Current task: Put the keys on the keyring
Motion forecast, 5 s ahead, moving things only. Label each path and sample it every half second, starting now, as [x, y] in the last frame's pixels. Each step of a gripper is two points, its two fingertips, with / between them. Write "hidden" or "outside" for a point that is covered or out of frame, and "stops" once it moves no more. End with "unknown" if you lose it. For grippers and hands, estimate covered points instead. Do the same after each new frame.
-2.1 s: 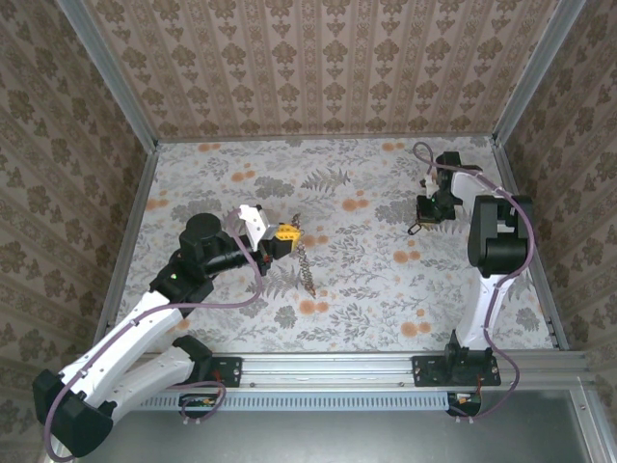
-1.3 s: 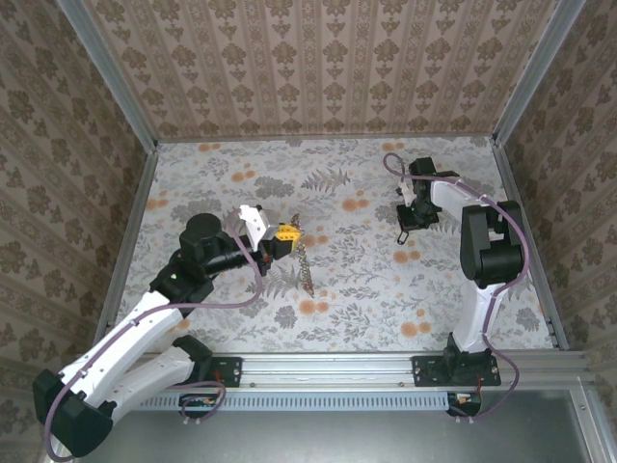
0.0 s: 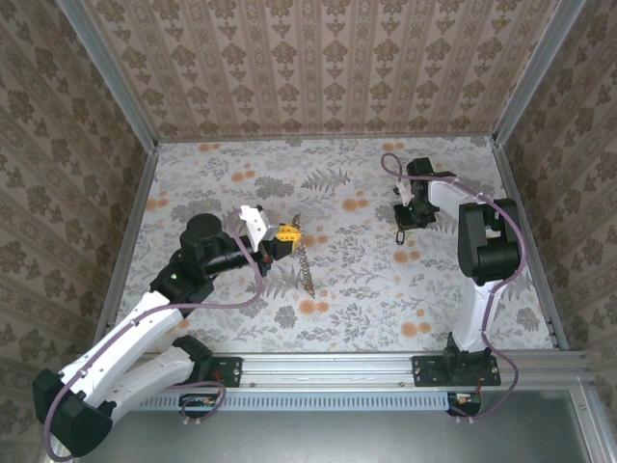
metal disc with keyrings: [303, 256] [303, 256] [303, 256] [303, 256] [304, 258] [304, 261] [305, 261] [307, 281] [304, 284] [304, 282] [304, 279]
key with black tag: [400, 235] [398, 235] [397, 234] [397, 234] [396, 234] [388, 232] [348, 231] [325, 267] [314, 269] stops
robot's left gripper: [300, 234]/[300, 235] [300, 235]/[300, 235] [300, 235]/[300, 235] [300, 235]/[300, 235] [301, 236]/[301, 236] [301, 243]/[301, 244] [302, 242]/[303, 243] [305, 259]/[305, 260] stops
robot's right gripper: [402, 227]/[404, 227] [398, 227]/[401, 227] [395, 227]/[399, 226] [393, 226]/[398, 226] [394, 225]/[396, 225] [392, 221]/[393, 221] [348, 218]/[348, 217] [326, 258]/[326, 257] [314, 260]/[314, 259] stops

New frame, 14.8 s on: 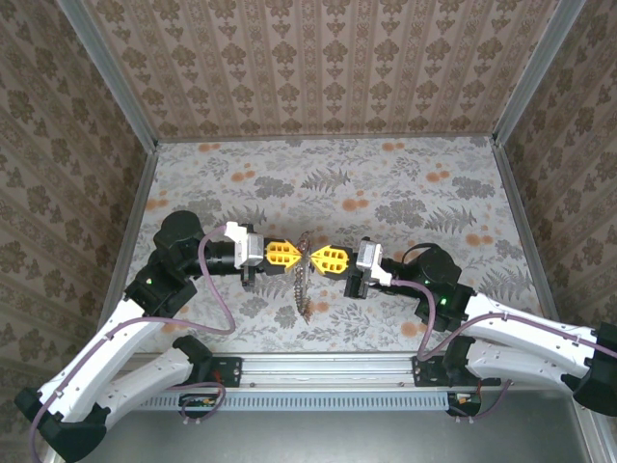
robot's right gripper: [312, 257]/[313, 256] [312, 257]/[313, 256] [312, 257]/[313, 256] [312, 257]/[313, 256] [311, 257]/[312, 255] [308, 256]/[308, 255] [309, 254]/[309, 253] [311, 251]/[312, 249] [315, 244]/[315, 243] [316, 254]/[317, 253] [311, 260]/[311, 258]

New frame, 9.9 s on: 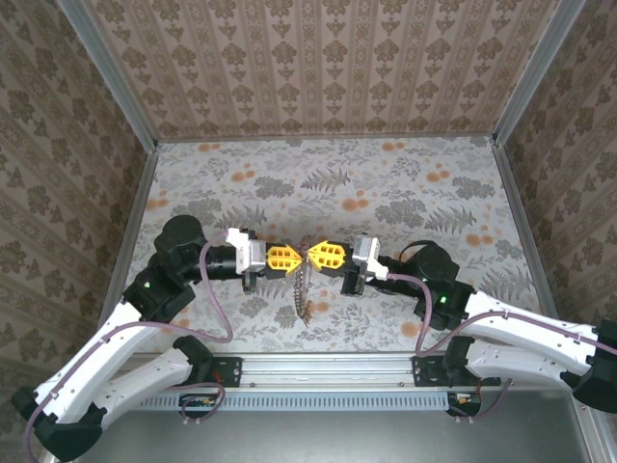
robot's right gripper: [309, 253]/[309, 252] [309, 254]/[310, 253] [306, 253]/[307, 252] [305, 254]/[305, 253] [307, 251]/[307, 250] [308, 247]/[309, 246] [309, 247]/[309, 246] [308, 247]/[309, 246] [309, 246]/[309, 244] [310, 245]/[310, 244] [315, 237]/[315, 236]

